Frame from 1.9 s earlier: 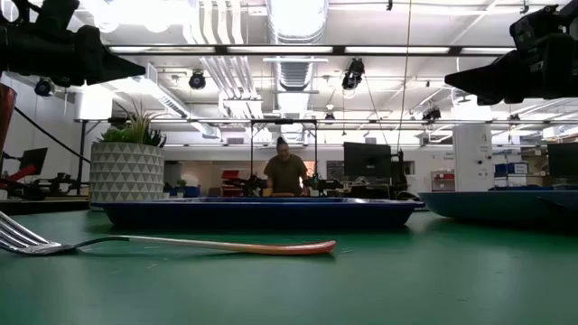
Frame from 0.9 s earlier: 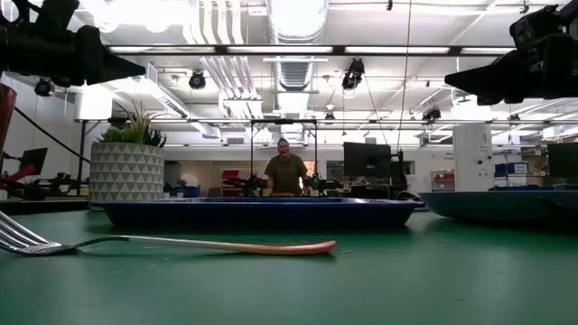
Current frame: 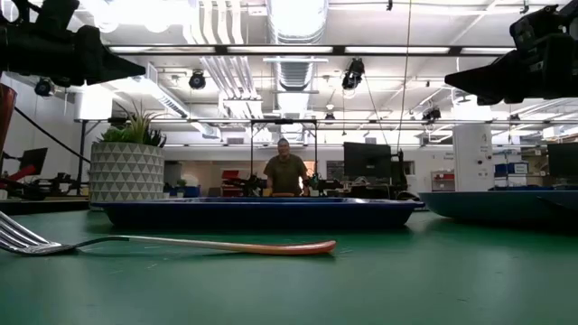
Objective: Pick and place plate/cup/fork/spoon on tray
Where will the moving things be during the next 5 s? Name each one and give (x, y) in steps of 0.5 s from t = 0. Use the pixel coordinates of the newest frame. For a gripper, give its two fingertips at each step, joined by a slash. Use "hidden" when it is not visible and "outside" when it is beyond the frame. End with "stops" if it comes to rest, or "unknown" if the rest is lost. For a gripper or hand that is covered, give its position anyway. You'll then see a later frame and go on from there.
left gripper: (145, 70)/(143, 72) (145, 70)/(143, 72) (145, 70)/(143, 72) (145, 70)/(143, 72) (145, 69)/(143, 71) (146, 51)/(143, 58) (160, 18)/(158, 25) outside outside outside outside
right gripper: (444, 79)/(446, 81) (444, 79)/(446, 81) (444, 81)/(445, 84) (441, 91)/(443, 94) (441, 87)/(443, 90) (449, 50)/(451, 53) outside outside outside outside outside

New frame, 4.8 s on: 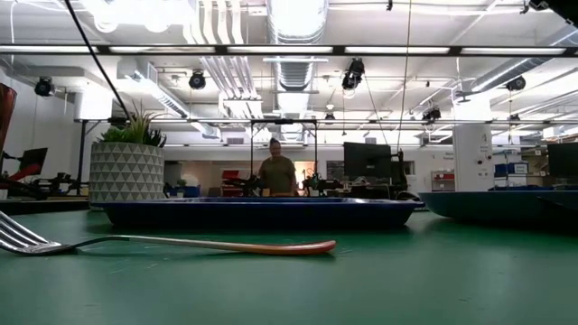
copper faceted cup: (4, 122) (4, 122) (3, 117) hidden (126, 76) (139, 100) (160, 140) (174, 166) stops
left gripper: outside outside outside outside (144, 39)/(147, 42) (154, 68)/(157, 69) (170, 117)/(174, 116) (184, 143)/(188, 142) (214, 91)/(217, 91) (236, 28)/(239, 26) (213, 1)/(214, 2)

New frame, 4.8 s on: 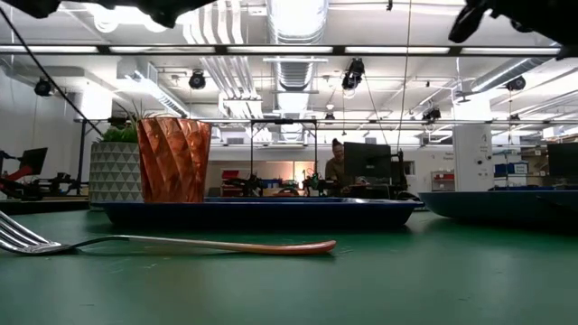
round blue plate: (511, 207) (511, 207) (511, 207) (511, 207) (511, 207) (511, 207) (511, 207) (511, 207) (511, 207) (513, 207) (495, 206)
left gripper: (215, 0)/(217, 0) (209, 4)/(210, 6) (203, 7)/(204, 11) (203, 6)/(203, 10) (205, 2)/(204, 7) (204, 0)/(203, 1) outside (192, 0)/(191, 0) (192, 0)/(191, 0) (190, 0)/(189, 0) outside
right gripper: (562, 57)/(557, 58) (533, 93)/(529, 93) (504, 128)/(501, 128) (467, 139)/(464, 139) (429, 144)/(425, 143) (403, 135)/(398, 133) (422, 145)/(415, 141) (445, 162)/(433, 159) (461, 186)/(451, 181) (459, 213)/(451, 205) (461, 207)/(455, 201)

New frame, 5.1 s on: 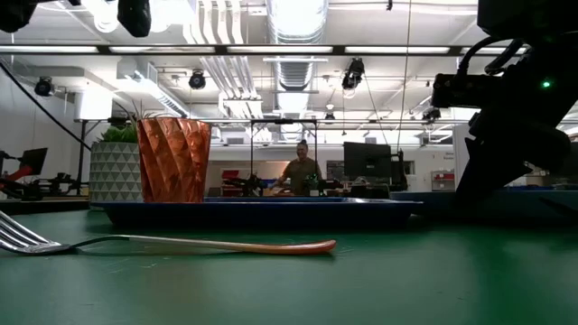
round blue plate: (491, 206) (491, 206) (491, 206) (487, 180) (487, 177) (490, 194) (492, 201) stops
right gripper: (461, 206)/(456, 200) (466, 204)/(460, 197) (459, 182)/(450, 173) (462, 199)/(454, 191) (471, 216)/(463, 211) (467, 195)/(460, 191) (461, 176)/(454, 172) (467, 195)/(461, 190) (472, 200)/(464, 196) (466, 188)/(459, 184) (481, 205)/(470, 190)

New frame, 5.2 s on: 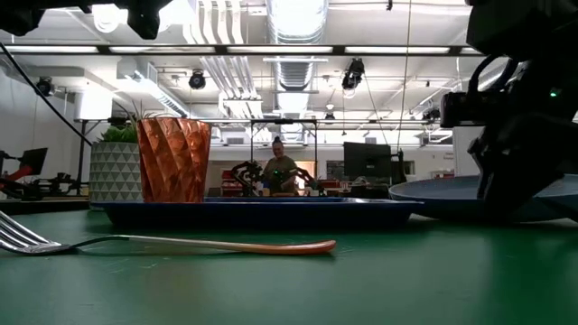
round blue plate: (490, 199) (486, 185) (396, 147) (331, 169) (278, 188) (271, 193) (265, 198) (262, 198) stops
right gripper: (494, 221)/(479, 199) (481, 181)/(475, 176) (401, 131)/(397, 125) (334, 161)/(331, 156) (281, 184)/(278, 180) (280, 181)/(276, 177) (279, 177)/(275, 173) (297, 182)/(293, 180) (315, 187)/(311, 186) (328, 163)/(323, 161) (320, 109)/(316, 105)

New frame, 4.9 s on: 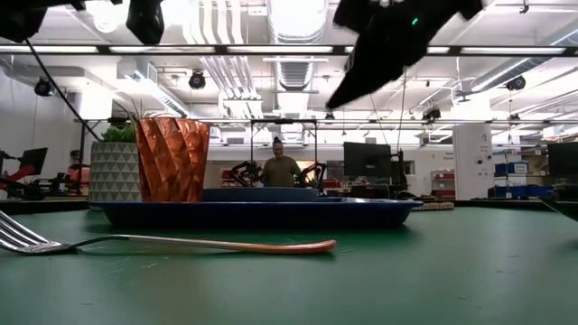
fork with orange handle: (161, 241) (161, 241) (161, 241) (161, 241) (161, 241) (155, 242) (154, 242) (167, 206) (233, 146) (328, 105) (348, 123)
right gripper: (331, 108)/(327, 105) (276, 114)/(270, 107) (222, 119)/(213, 109) (172, 142)/(157, 126) (129, 147)/(78, 118) (83, 231)/(115, 216) (93, 250)/(113, 242) (106, 213)/(117, 208) (176, 155)/(178, 151) (283, 124)/(276, 119) (306, 150)/(303, 145)

